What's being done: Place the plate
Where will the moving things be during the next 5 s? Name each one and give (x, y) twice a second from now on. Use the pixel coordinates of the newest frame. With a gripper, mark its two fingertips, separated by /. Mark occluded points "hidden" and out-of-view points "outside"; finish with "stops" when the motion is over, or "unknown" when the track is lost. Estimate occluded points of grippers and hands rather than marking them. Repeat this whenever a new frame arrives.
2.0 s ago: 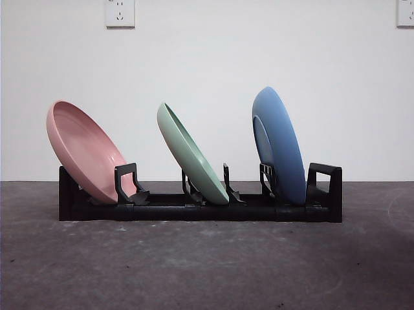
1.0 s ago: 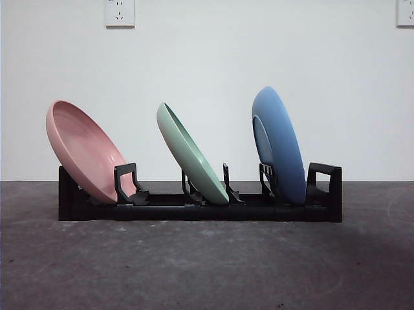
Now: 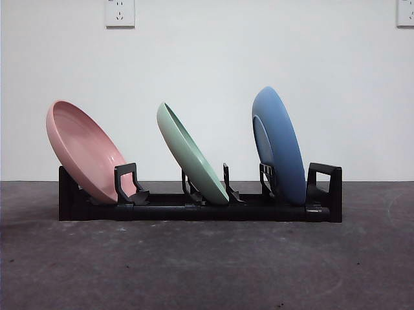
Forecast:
blue plate: (279, 146) (279, 146) (279, 146) (279, 146) (282, 133) (296, 85) (310, 50) (329, 51) (325, 103) (291, 175) (267, 225)
right gripper: outside outside (342, 42)/(381, 65) (257, 56)/(282, 74) (261, 76)/(271, 76) (267, 26)/(277, 25) outside outside (289, 49)/(300, 47) (248, 143)/(258, 138) (213, 221)/(223, 211)

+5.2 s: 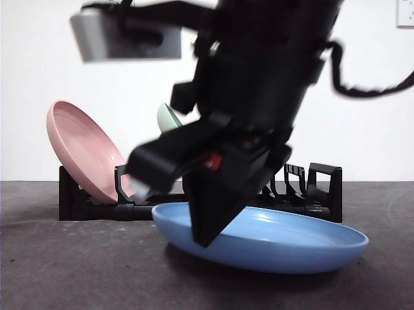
blue plate: (260, 238) (225, 243) (223, 249) stops
pink plate: (90, 152) (90, 152) (90, 152) (90, 152) (90, 152) (90, 152) (90, 152) (88, 151) (77, 135) (64, 92) (51, 71)
left gripper: outside outside outside outside (13, 57)/(56, 43) (42, 81)/(80, 83) (48, 107)/(83, 114) (56, 105)/(64, 109) (44, 88)/(51, 93) (34, 47)/(40, 52) (30, 28)/(35, 32)
right gripper: (202, 245)/(212, 234) (132, 203)/(158, 195) (169, 103)/(210, 103) (329, 44)/(354, 46) (377, 49)/(402, 52) (377, 49)/(402, 52) (375, 48)/(400, 52) (375, 48)/(400, 52) (375, 48)/(400, 52) (376, 49)/(401, 53) (377, 51)/(403, 55)

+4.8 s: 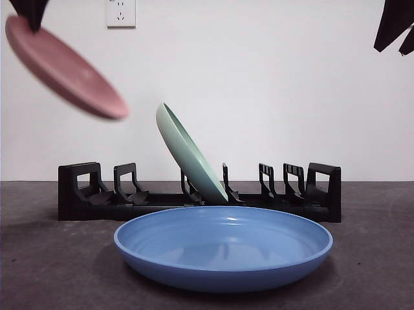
pink plate: (66, 68) (34, 76) (74, 128) (137, 132) (202, 222) (221, 240) stops
left gripper: (30, 28)/(35, 32) outside outside (23, 126)/(49, 116) (103, 196)/(115, 193) (118, 224)/(127, 221) (102, 171)/(131, 161) (18, 68)/(38, 62) outside outside outside
right gripper: (377, 50)/(402, 54) (378, 51)/(403, 55) (378, 51)/(403, 55) (378, 51)/(403, 55) (378, 51)/(403, 55) (378, 51)/(403, 55) (375, 51)/(400, 55) (311, 70)/(335, 81) (196, 72)/(219, 87) (157, 89)/(179, 105) (149, 105)/(168, 116)

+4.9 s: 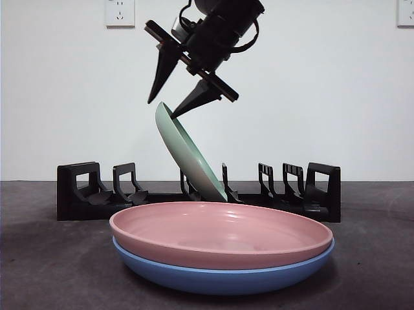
blue plate: (223, 251) (223, 251) (223, 251) (223, 251) (223, 251) (223, 251) (224, 252) (227, 254) (230, 257) stops
pink plate: (221, 240) (221, 240) (221, 240) (221, 240) (221, 240) (221, 240) (222, 241) (225, 243) (228, 245) stops
green plate: (190, 154) (187, 151) (195, 103) (200, 67) (201, 65) (207, 128) (217, 189) (225, 219) (227, 232) stops
right gripper: (149, 103)/(171, 118) (148, 109)/(159, 106) (157, 54)/(167, 51) (157, 16)/(167, 13) (156, 16)/(166, 13) (167, 100)/(177, 93) (189, 193)/(197, 182) (210, 244)/(217, 230) (215, 245)/(222, 230) (221, 147)/(233, 139) (285, 61)/(300, 59)

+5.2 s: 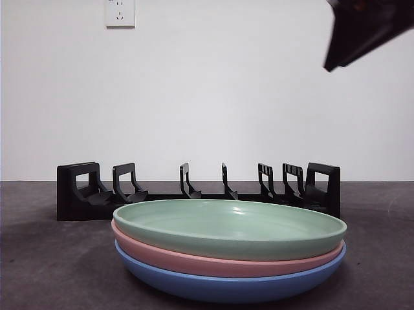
right gripper: (328, 70)/(342, 66) (365, 63)/(376, 59) (364, 61)/(375, 57) (364, 60)/(375, 56) (363, 60)/(374, 56) outside outside outside outside outside outside

